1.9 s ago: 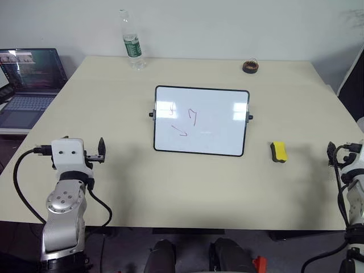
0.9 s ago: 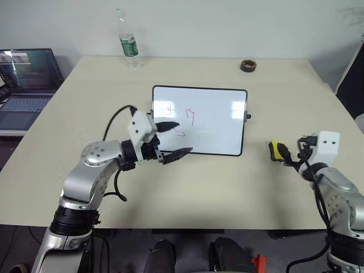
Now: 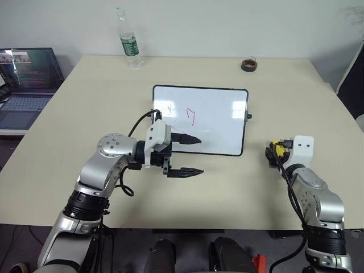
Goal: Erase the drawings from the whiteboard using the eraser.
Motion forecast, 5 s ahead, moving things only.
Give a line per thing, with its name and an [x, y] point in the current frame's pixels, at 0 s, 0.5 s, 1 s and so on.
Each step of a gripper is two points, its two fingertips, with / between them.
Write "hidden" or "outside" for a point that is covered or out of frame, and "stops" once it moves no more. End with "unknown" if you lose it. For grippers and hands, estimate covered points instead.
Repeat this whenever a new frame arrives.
yellow and black eraser: [278, 152] [279, 148] [246, 127] [213, 115] [196, 108] [193, 112] [195, 122] [201, 115] [203, 110] [201, 124] [219, 149]
left gripper: [201, 142]/[204, 171] [185, 146]/[192, 170] [155, 135]/[173, 152] [153, 133]/[170, 151] [154, 135]/[170, 153] [156, 138]/[173, 157] [159, 140]/[175, 159] [162, 140]/[177, 159] [163, 141]/[179, 160] [143, 135]/[160, 151] [132, 128]/[151, 142]
right gripper: [267, 147]/[286, 142] [271, 141]/[284, 139] [233, 122]/[246, 118] [202, 114]/[213, 108] [188, 110]/[198, 102] [186, 114]/[194, 106] [188, 125]/[197, 117] [194, 117]/[202, 110] [197, 113]/[203, 104] [191, 126]/[202, 118] [205, 147]/[219, 143]

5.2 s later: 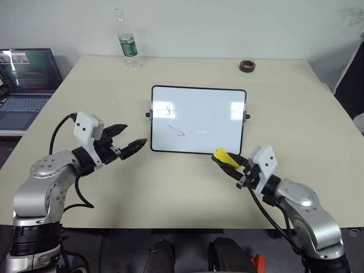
yellow and black eraser: [226, 159] [188, 124] [174, 126] [178, 124] [190, 124] [193, 122] [185, 135] [192, 132] [212, 145] [212, 143] [193, 125]
left gripper: [128, 125]/[147, 139] [131, 139]/[150, 153] [133, 141]/[150, 156] [134, 143]/[150, 158] [136, 140]/[152, 156] [138, 140]/[153, 156] [138, 140]/[154, 156] [138, 139]/[154, 154] [144, 132]/[161, 148] [146, 129]/[162, 145] [143, 129]/[159, 145]
right gripper: [211, 156]/[226, 152] [179, 126]/[189, 118] [168, 129]/[175, 121] [172, 128]/[179, 119] [184, 127]/[188, 117] [187, 125]/[191, 115] [179, 138]/[181, 128] [184, 135]/[189, 126] [199, 146]/[211, 139] [198, 142]/[211, 136] [183, 126]/[194, 119]

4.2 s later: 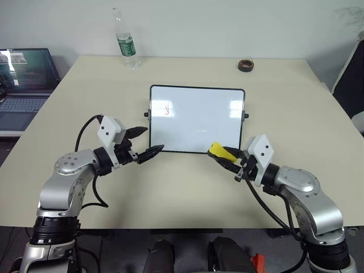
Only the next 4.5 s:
yellow and black eraser: [222, 153] [204, 136] [186, 118] [169, 110] [186, 108] [203, 105] [249, 130] [276, 145] [275, 144] [278, 146]
left gripper: [148, 129]/[164, 145] [145, 129]/[161, 145] [141, 129]/[158, 145] [138, 131]/[155, 146] [149, 127]/[165, 145] [160, 124]/[176, 143] [201, 126]/[211, 150] [229, 136]/[233, 162] [207, 136]/[215, 159] [163, 131]/[182, 145]
right gripper: [207, 152]/[221, 147] [192, 136]/[204, 129] [177, 119]/[188, 112] [163, 112]/[172, 104] [178, 108]/[189, 102] [193, 104]/[206, 100] [240, 127]/[254, 124] [268, 140]/[280, 136] [265, 130]/[287, 127] [262, 135]/[287, 133]

